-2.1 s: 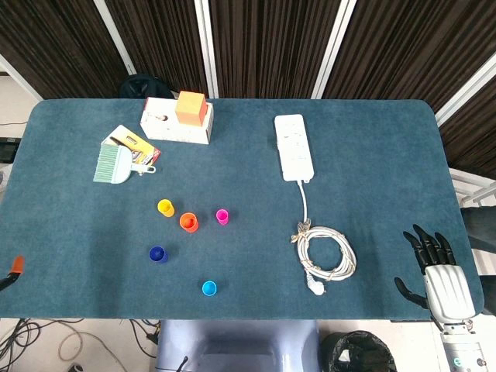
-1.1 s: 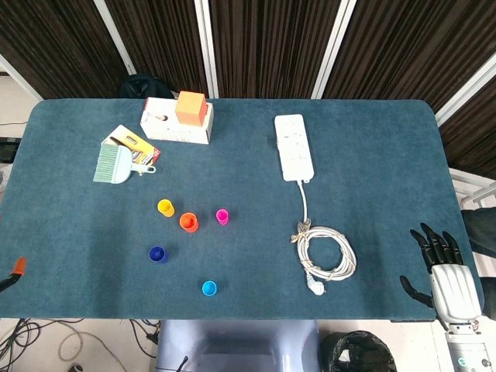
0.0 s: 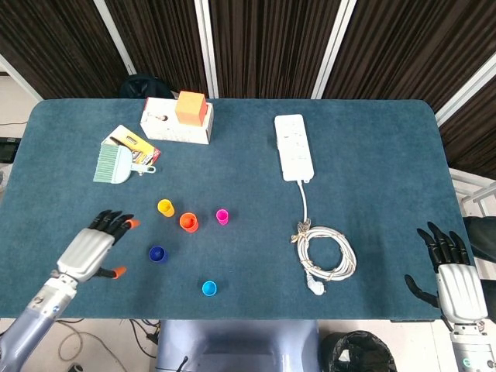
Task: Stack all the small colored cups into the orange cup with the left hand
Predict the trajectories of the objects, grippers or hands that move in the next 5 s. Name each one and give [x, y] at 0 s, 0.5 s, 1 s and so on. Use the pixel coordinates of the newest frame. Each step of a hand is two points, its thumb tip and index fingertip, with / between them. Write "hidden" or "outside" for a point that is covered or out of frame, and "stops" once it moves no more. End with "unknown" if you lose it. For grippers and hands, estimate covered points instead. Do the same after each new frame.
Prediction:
dark blue cup: [159, 255] [159, 255] [159, 255] [158, 255] [157, 256] [158, 246] [176, 220] [184, 215] [186, 216] [187, 219] [188, 221]
left hand: [125, 269]/[139, 222] [149, 271]/[165, 233] [156, 271]/[169, 240] [154, 268]/[164, 243] [153, 265]/[160, 246] [155, 255]/[161, 236] [172, 229]/[178, 209] [181, 223]/[187, 205] [183, 224]/[189, 207] [183, 226]/[191, 207] [187, 227]/[198, 203]
right hand: [406, 276]/[419, 229] [411, 275]/[424, 229] [413, 275]/[427, 229] [412, 274]/[426, 229] [412, 274]/[425, 229] [412, 274]/[425, 228] [415, 272]/[429, 226] [419, 271]/[434, 226] [421, 270]/[436, 225] [423, 270]/[439, 225] [425, 270]/[442, 225]

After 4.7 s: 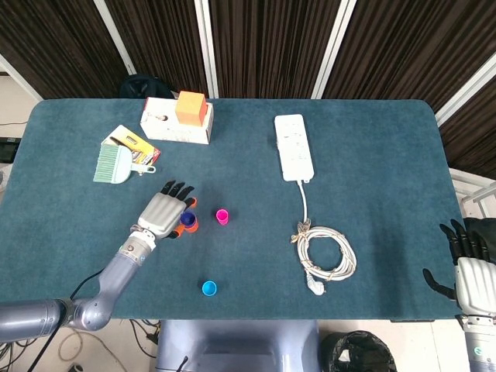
yellow cup: hidden hidden [166, 208] [166, 208] [166, 208] [166, 208] [165, 208] [164, 208] [172, 207] [182, 210] [186, 215]
left hand: [183, 226]/[193, 205] [189, 227]/[201, 202] [180, 225]/[193, 196] [161, 219]/[173, 187] [155, 217]/[167, 186] [160, 219]/[170, 192] [162, 217]/[169, 199] [160, 214]/[165, 199] [168, 213]/[174, 197] [177, 217]/[184, 201] [181, 222]/[188, 206]

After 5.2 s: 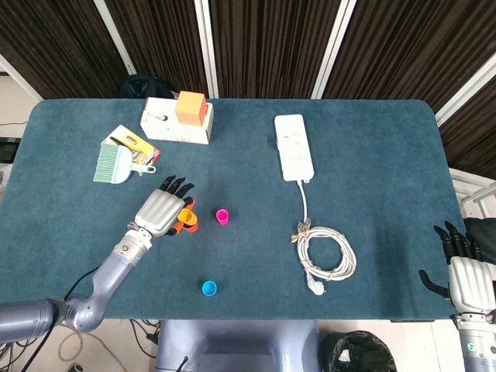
light blue cup: [209, 288] [209, 288] [209, 288] [209, 288] [209, 288] [209, 288] [209, 288] [209, 288] [209, 288] [209, 259] [194, 227]
left hand: [182, 223]/[189, 208] [181, 228]/[194, 202] [195, 238]/[211, 211] [211, 267]/[231, 244] [208, 286]/[227, 268] [198, 291]/[217, 274] [198, 291]/[216, 274] [202, 294]/[220, 279] [203, 294]/[218, 281] [204, 266]/[217, 251] [188, 234]/[197, 218]

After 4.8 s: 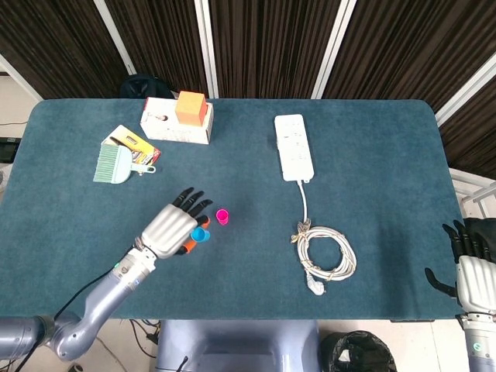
light blue cup: [200, 235] [184, 215] [184, 217] [185, 219] [188, 221] [188, 221] hidden hidden hidden hidden hidden
left hand: [195, 242]/[205, 226] [179, 222]/[186, 206] [180, 224]/[186, 208] [181, 226]/[187, 210] [184, 228]/[194, 211] [193, 223]/[204, 205] [209, 221]/[220, 204] [215, 222]/[226, 205] [216, 223]/[226, 208] [215, 223]/[225, 209] [217, 219]/[225, 207]

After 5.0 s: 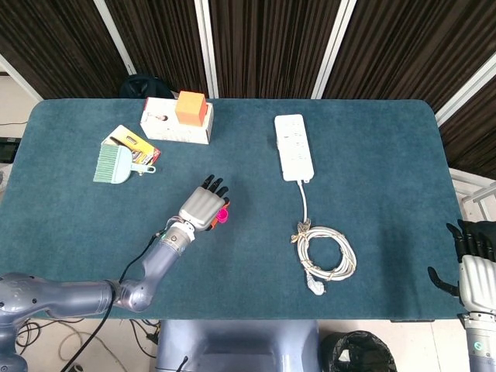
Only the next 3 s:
pink cup: [222, 215] [202, 210] [191, 214] [188, 219] stops
left hand: [217, 219]/[225, 207] [195, 215]/[203, 202] [184, 218]/[191, 205] [182, 224]/[189, 211] [180, 225]/[191, 203] [165, 226]/[179, 189] [114, 230]/[118, 187]
right hand: [430, 268]/[447, 225] [428, 269]/[446, 225] [427, 269]/[445, 225] [427, 268]/[445, 225] [427, 268]/[445, 225] [427, 269]/[443, 225] [422, 270]/[437, 226]

